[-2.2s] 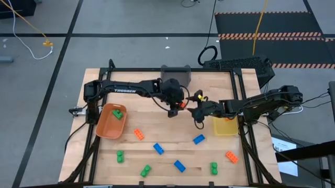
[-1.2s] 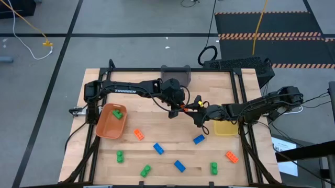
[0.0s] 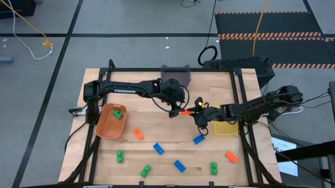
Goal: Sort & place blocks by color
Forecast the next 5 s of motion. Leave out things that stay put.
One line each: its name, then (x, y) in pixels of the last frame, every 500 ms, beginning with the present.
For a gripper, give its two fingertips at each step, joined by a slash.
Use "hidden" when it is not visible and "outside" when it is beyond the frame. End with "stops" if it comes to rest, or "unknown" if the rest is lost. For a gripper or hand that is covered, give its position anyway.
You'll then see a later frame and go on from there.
orange block: (185, 112) (198, 105) (209, 108) (218, 114) (225, 116) (225, 121) (224, 125) stops
robot's left gripper: (184, 102)/(184, 110) (176, 91)/(178, 97) (174, 92)/(175, 98) (170, 96)/(172, 101) (171, 97)/(172, 102) (167, 96)/(168, 102) (169, 95)/(169, 101) (168, 93)/(168, 99) (168, 94)/(169, 100) stops
robot's right gripper: (188, 113)/(187, 111) (201, 100)/(203, 97) (208, 112)/(209, 109) (219, 119)/(220, 116) (227, 116)/(228, 114) (226, 119)/(229, 116) (223, 123)/(226, 118) (207, 123)/(207, 116) (200, 109)/(201, 101) (199, 103)/(202, 97) (199, 102)/(202, 96)

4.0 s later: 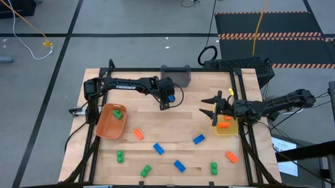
robot's left gripper: (168, 94)/(169, 100) (167, 96)/(168, 102) (169, 96)/(170, 102) (169, 96)/(170, 102) (169, 94)/(169, 101) (169, 96)/(170, 102) (168, 95)/(168, 101) (167, 95)/(168, 101) (168, 99)/(168, 104) (169, 102)/(170, 106) (171, 94)/(171, 99)
robot's right gripper: (200, 109)/(201, 101) (199, 103)/(202, 97) (199, 102)/(202, 96) (199, 100)/(202, 93) (198, 101)/(200, 94) (192, 103)/(195, 97) stops

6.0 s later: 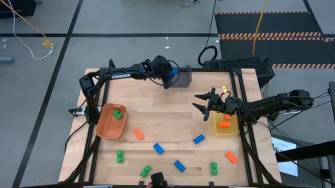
blue block: (173, 72) (171, 79) stops
robot's left gripper: (170, 72)/(172, 76) (169, 70)/(173, 79) (178, 79)/(181, 87) (183, 100)/(185, 108) (186, 100)/(187, 107) (185, 98)/(185, 105) (184, 95)/(185, 102) (185, 98)/(185, 105) (185, 103)/(185, 110) (183, 103)/(183, 110) (181, 104)/(181, 111)
robot's right gripper: (192, 103)/(194, 96) (192, 103)/(194, 96) (192, 104)/(194, 97) (192, 108)/(193, 101) (192, 111)/(193, 103) (192, 107)/(193, 100) (192, 107)/(193, 100) (192, 106)/(194, 99) (191, 115)/(192, 108) (195, 131)/(194, 123) (199, 142)/(198, 134)

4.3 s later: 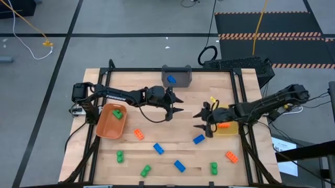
blue block: (198, 139) (198, 139) (198, 139) (198, 139) (198, 139) (196, 138) (192, 130) (185, 103) (185, 76) (182, 72) (183, 72)
robot's left gripper: (183, 103)/(183, 110) (182, 103)/(182, 110) (181, 104)/(181, 111) (181, 104)/(181, 111) (181, 104)/(181, 111) (181, 103)/(181, 110) (181, 103)/(181, 110) (181, 97)/(182, 104) (177, 79)/(179, 86) (175, 75)/(177, 82) (175, 74)/(177, 81)
robot's right gripper: (193, 126)/(193, 118) (197, 138)/(196, 130) (202, 142)/(201, 134) (200, 142)/(199, 134) (199, 142)/(198, 135) (197, 140)/(196, 136) (193, 133)/(192, 129) (184, 105)/(186, 101) (185, 79)/(187, 76) (183, 75)/(185, 72) (183, 75)/(185, 71)

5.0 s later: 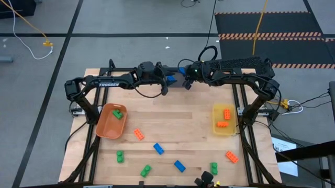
blue block: (183, 72) (182, 74) (181, 77) stops
robot's left gripper: (175, 74)/(177, 81) (175, 75)/(176, 82) (174, 77)/(175, 84) (176, 84)/(177, 90) (177, 95)/(177, 102) (178, 101)/(178, 108) stops
robot's right gripper: (183, 75)/(185, 71) (182, 75)/(186, 69) (182, 88)/(186, 80) (198, 127)/(200, 118) (215, 144)/(220, 137) (219, 151)/(226, 145) (219, 152)/(225, 146) (219, 151)/(225, 145) (226, 158)/(232, 152) (228, 162)/(235, 156) (230, 163)/(236, 158)

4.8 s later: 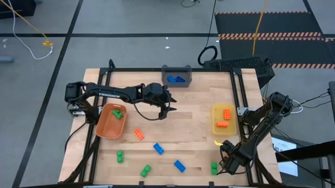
orange block: hidden hidden (229, 157) (224, 152) (217, 145) hidden hidden hidden (222, 113) stops
robot's right gripper: (230, 162)/(236, 156) (228, 163)/(234, 157) (229, 160)/(232, 158) (222, 160)/(225, 157) (216, 152)/(219, 149) (218, 123)/(221, 121) (222, 124)/(228, 120) (212, 123)/(219, 118) (206, 126)/(211, 121) (208, 124)/(213, 120) (208, 118)/(214, 114)

